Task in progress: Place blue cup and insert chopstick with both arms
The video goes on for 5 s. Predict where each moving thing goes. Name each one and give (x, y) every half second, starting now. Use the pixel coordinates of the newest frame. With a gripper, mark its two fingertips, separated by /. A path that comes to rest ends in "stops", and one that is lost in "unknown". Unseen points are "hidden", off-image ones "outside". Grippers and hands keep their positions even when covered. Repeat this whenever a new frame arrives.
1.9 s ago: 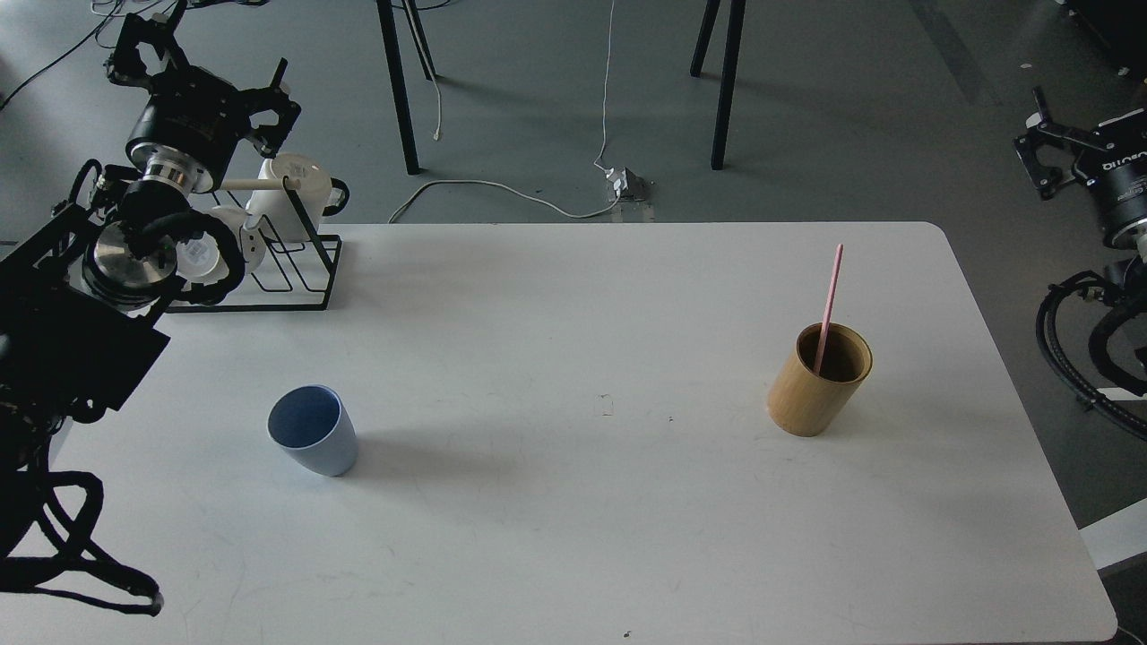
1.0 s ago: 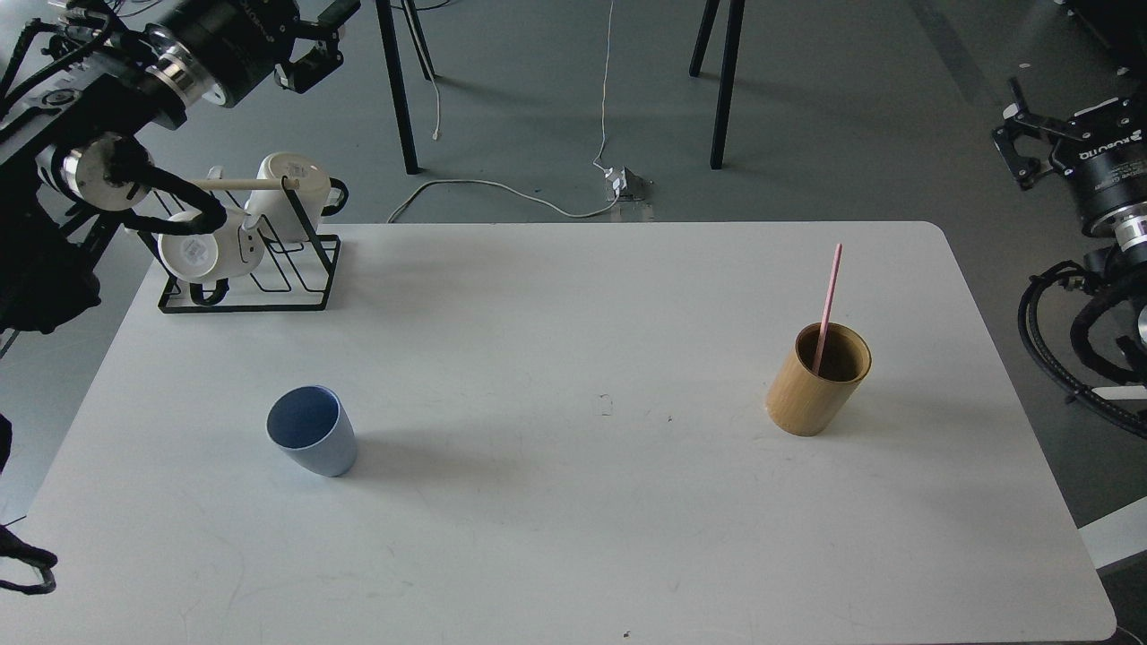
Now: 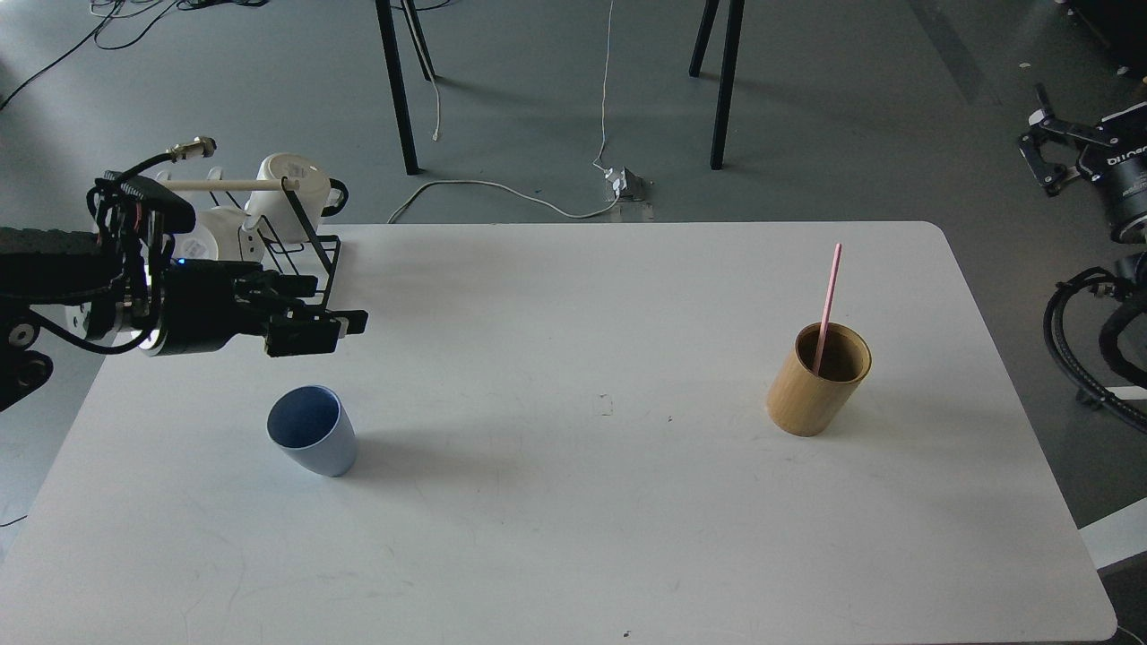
blue cup: (314, 430) (314, 430) (321, 403) (329, 376) (395, 350) (488, 366) (581, 383) (592, 394) stops
robot's left gripper: (363, 309)/(316, 278) (285, 401)/(252, 371) (303, 404)/(292, 393) (293, 354)/(293, 354) (445, 261)/(445, 261) (585, 328)/(584, 326) (584, 340)/(582, 336) (580, 353)/(578, 349) (584, 360)/(575, 343) (575, 289)/(551, 265) outside/(481, 46)
robot's right gripper: outside/(1049, 81) outside/(1052, 78) outside/(1062, 68) outside/(1070, 64) outside/(1122, 47) outside outside outside outside outside outside

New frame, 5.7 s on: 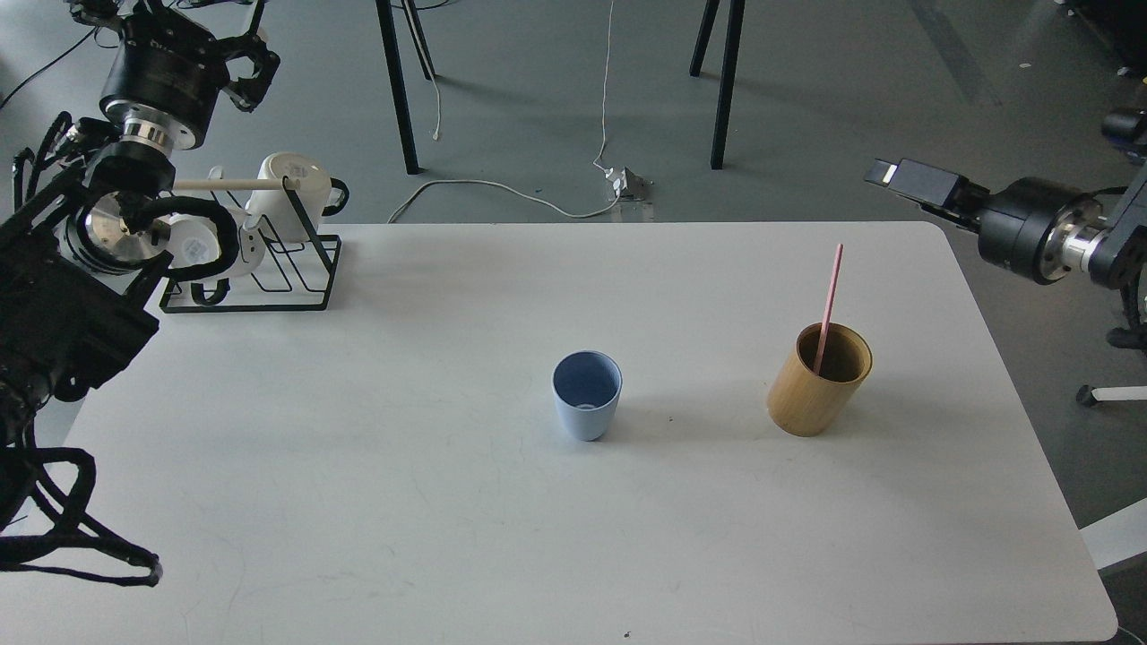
pink chopstick: (826, 326) (822, 326) (831, 310) (834, 227) (706, 192) (601, 267) (591, 308) (590, 347) (579, 346) stops
robot's left gripper: outside/(271, 8) outside/(276, 15) outside/(272, 14) outside/(263, 13) outside/(261, 17) outside/(262, 20) outside/(262, 19) outside/(260, 19) outside/(261, 19) outside/(270, 21) outside/(307, 29)
robot's right gripper: (890, 150)/(934, 182) (792, 283)/(819, 280) (812, 299)/(812, 299) (859, 200)/(860, 200) (650, 143)/(651, 143) (609, 252)/(610, 252) (582, 275)/(583, 274) (574, 292)/(602, 284) (602, 151)/(658, 160) outside/(864, 19) outside

